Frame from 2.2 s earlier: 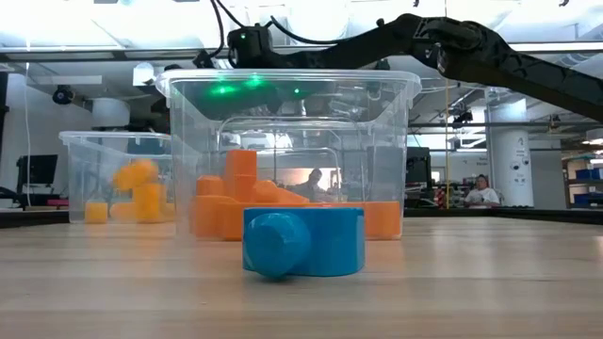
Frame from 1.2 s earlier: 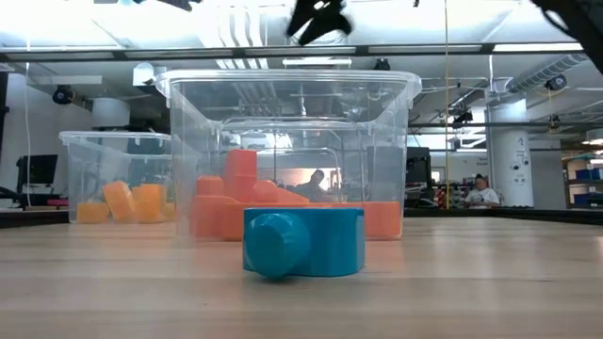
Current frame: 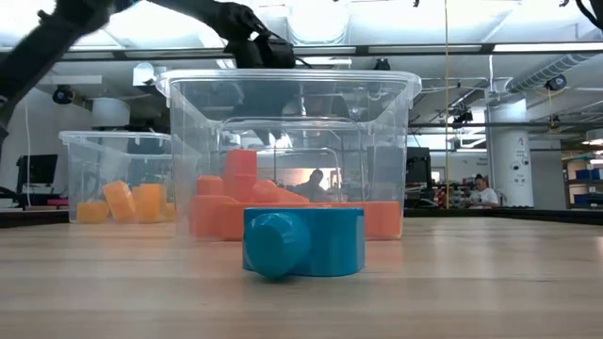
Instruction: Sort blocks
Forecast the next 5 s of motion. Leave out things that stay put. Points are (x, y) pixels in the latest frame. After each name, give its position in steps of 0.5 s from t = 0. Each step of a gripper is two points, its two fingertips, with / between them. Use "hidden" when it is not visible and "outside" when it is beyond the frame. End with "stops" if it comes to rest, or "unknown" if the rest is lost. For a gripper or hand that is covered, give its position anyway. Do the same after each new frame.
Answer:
left gripper: (263, 141)/(271, 143) (286, 155)/(302, 153) (299, 165)/(319, 161) (306, 179)/(328, 173) (308, 193)/(332, 187) (307, 204)/(332, 199) (306, 211)/(331, 206) (305, 213)/(330, 209) (305, 213)/(330, 209) (303, 213)/(327, 209) (299, 213)/(321, 209)

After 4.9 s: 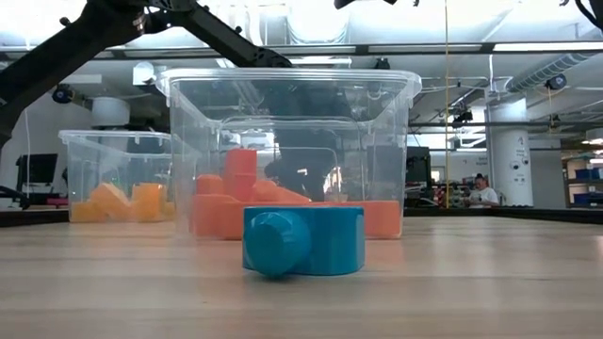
orange block: hidden hidden hidden hidden hidden hidden (307, 147) (283, 69) (270, 48) (273, 123) (277, 184)
left gripper: (300, 213)/(322, 209) (298, 213)/(318, 210) (297, 213)/(317, 210) (296, 214)/(315, 211) (297, 214)/(313, 212) (303, 211)/(312, 209) (302, 153)/(309, 151) (273, 70)/(282, 68) (251, 30)/(267, 29) (239, 62)/(260, 63) (230, 87)/(254, 90)
right gripper: (336, 8)/(340, 8) (336, 8)/(340, 8) (336, 9)/(340, 10) (336, 10)/(340, 11) (336, 10)/(340, 11) (336, 10)/(340, 11) (336, 10)/(340, 11) (336, 10)/(340, 11) (336, 13)/(340, 14) (336, 20)/(340, 21) (335, 25)/(340, 27)

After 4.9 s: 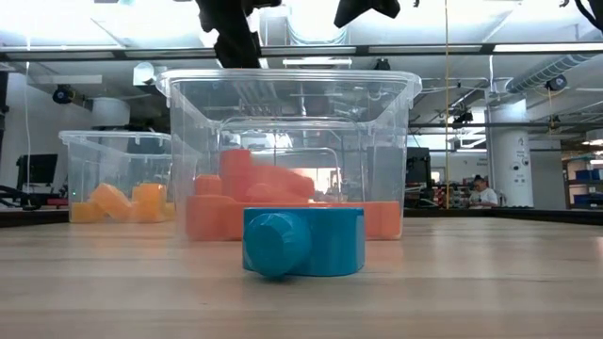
teal block: (303, 242) (303, 242) (303, 242) (303, 242) (303, 242) (303, 242) (303, 242) (303, 242) (159, 239) (130, 238) (130, 238)
right gripper: (335, 25)/(340, 27) outside outside outside outside (283, 127)/(327, 155) (267, 186)/(321, 195) (283, 284)/(341, 250) (282, 269)/(314, 260) (201, 161)/(220, 169) (163, 130)/(205, 149)

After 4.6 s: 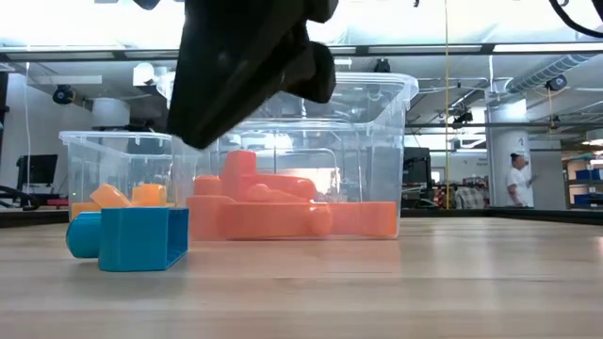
teal block: (130, 238) (130, 238) (130, 238) (130, 238) (130, 238) (140, 238) (175, 236) (182, 236) (191, 236) (193, 236) (185, 237)
left gripper: outside outside outside outside (27, 168)/(47, 168) (59, 242)/(76, 236) (85, 231)/(104, 227) (91, 225)/(110, 221) (106, 227)/(122, 223) (102, 237)/(118, 232) (84, 241)/(100, 234)
right gripper: (181, 135)/(198, 146) (159, 128)/(206, 150) (145, 111)/(207, 139) (162, 66)/(182, 81) (164, 73)/(183, 88) (168, 75)/(188, 89) (154, 72)/(191, 91) (122, 119)/(226, 146) (132, 225)/(241, 210) (126, 254)/(233, 227) (127, 274)/(227, 242)

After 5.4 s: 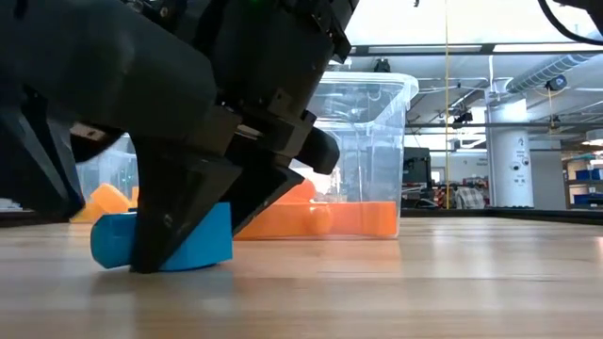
teal block: (164, 238) (160, 52) hidden hidden hidden hidden hidden hidden hidden hidden hidden
left gripper: (58, 221)/(77, 214) outside outside outside outside outside outside outside (237, 75)/(252, 77) (245, 129)/(267, 134) (262, 166)/(277, 168)
right gripper: (143, 271)/(215, 244) (127, 38)/(193, 61) outside outside outside outside (339, 8)/(343, 9) (328, 39)/(332, 41) (320, 63)/(325, 65) (328, 60)/(332, 62) (332, 60)/(336, 62)

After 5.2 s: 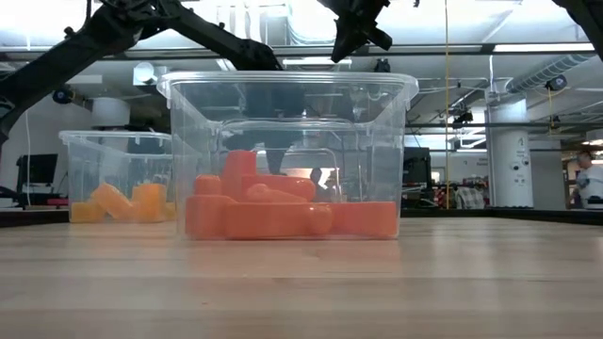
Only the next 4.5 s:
yellow block: hidden hidden hidden hidden hidden hidden (188, 128) (151, 139) (129, 178) (125, 202)
left gripper: (271, 177)/(279, 175) (272, 192)/(284, 190) (273, 206)/(289, 204) (275, 212)/(289, 211) (268, 205)/(278, 204) (224, 163)/(237, 163) (182, 132)/(196, 132) (145, 142)/(161, 142) (125, 149)/(155, 149) (141, 116)/(170, 103)
right gripper: (333, 61)/(336, 63) (333, 62)/(336, 64) (333, 62)/(336, 64) (333, 62)/(336, 64) (333, 63)/(336, 64) (333, 64)/(336, 66) (332, 66)/(336, 68) (331, 68)/(335, 70) (331, 74)/(336, 76) (315, 65)/(319, 66)

